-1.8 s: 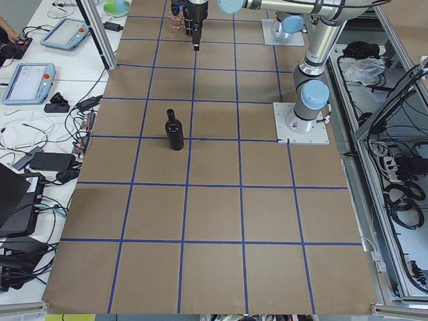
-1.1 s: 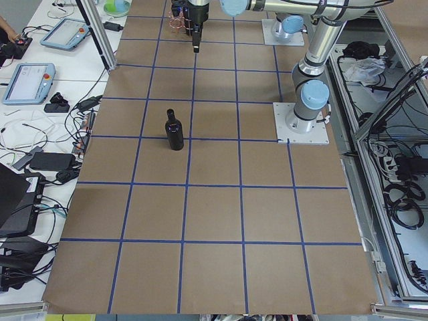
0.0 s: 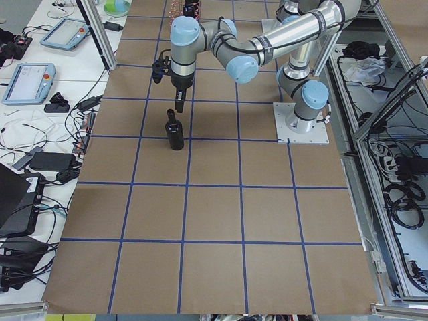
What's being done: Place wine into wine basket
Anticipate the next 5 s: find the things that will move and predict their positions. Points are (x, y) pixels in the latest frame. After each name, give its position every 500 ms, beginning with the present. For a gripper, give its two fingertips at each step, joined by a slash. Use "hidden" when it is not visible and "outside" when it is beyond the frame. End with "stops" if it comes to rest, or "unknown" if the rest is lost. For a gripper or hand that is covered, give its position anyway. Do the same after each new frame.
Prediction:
dark wine bottle: (174, 132) (174, 132) (174, 132) (174, 132) (174, 132) (175, 128) (177, 117) (180, 105) (186, 91) (206, 71) (220, 56)
robot's left gripper: (181, 110)/(183, 97) (175, 119)/(177, 105) (171, 123)/(173, 110) (168, 119)/(171, 108) (168, 117)/(170, 108) (169, 122)/(170, 114) (169, 123)/(170, 117) (172, 108)/(173, 103) (184, 65)/(184, 60) (206, 46)/(204, 42) (221, 43)/(218, 40)

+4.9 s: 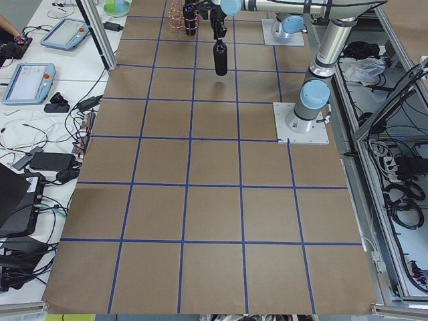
robot's left gripper: (218, 43)/(216, 40) (222, 44)/(219, 41) (222, 45)/(219, 42) (222, 46)/(220, 43) (223, 46)/(220, 43) (224, 46)/(219, 40) (216, 43)/(212, 33) (209, 55)/(209, 43) (208, 76)/(207, 62) (212, 93)/(209, 76) (212, 94)/(209, 77)
robot's right gripper: outside outside outside outside outside outside outside outside (217, 12)/(213, 1) (226, 27)/(222, 16) (232, 40)/(228, 29)

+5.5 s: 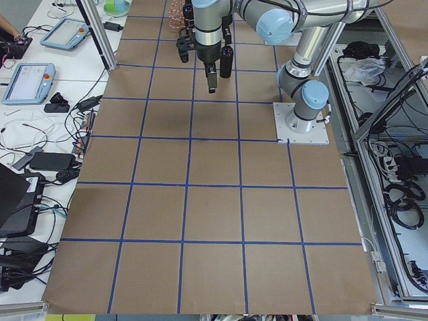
robot's left gripper: (212, 92)/(209, 76) (212, 92)/(209, 75) (211, 91)/(208, 73) (212, 90)/(208, 73) (212, 90)/(208, 72) (211, 89)/(208, 72) (212, 89)/(209, 72) (210, 79)/(207, 62) (208, 52)/(204, 37) (205, 42)/(202, 29) (200, 43)/(200, 30)
robot's right gripper: (229, 48)/(226, 38) (229, 48)/(226, 41) (229, 48)/(227, 41) (230, 48)/(228, 40) (231, 47)/(229, 41) (229, 46)/(228, 42) (219, 34)/(217, 30) (212, 1)/outside outside outside outside

